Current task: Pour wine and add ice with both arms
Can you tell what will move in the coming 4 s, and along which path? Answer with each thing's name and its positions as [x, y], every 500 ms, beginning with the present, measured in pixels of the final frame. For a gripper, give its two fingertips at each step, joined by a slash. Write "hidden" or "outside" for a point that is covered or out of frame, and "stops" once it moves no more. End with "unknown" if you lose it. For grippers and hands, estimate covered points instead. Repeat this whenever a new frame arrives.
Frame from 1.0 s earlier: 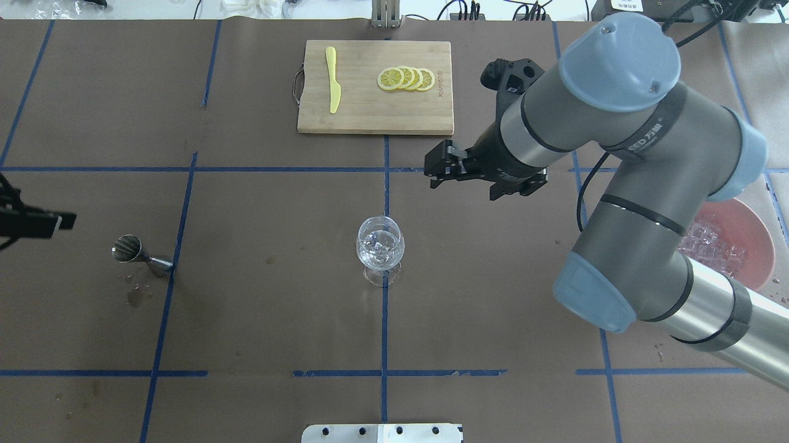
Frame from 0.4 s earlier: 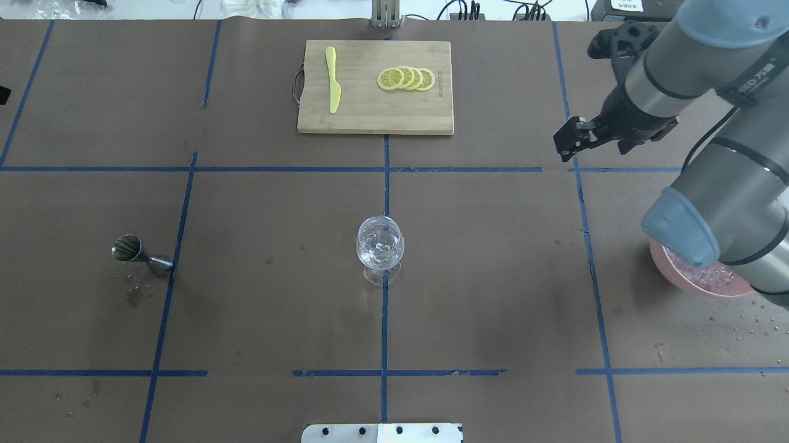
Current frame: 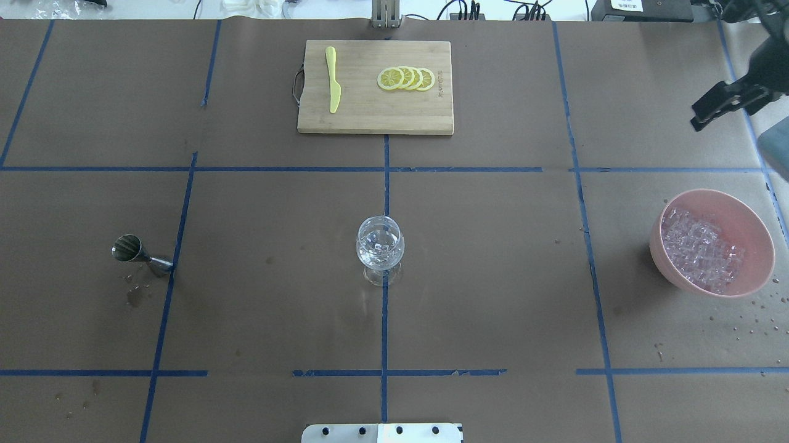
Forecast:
robot's right gripper: [693, 127]/[742, 112] outside outside outside outside outside outside stops

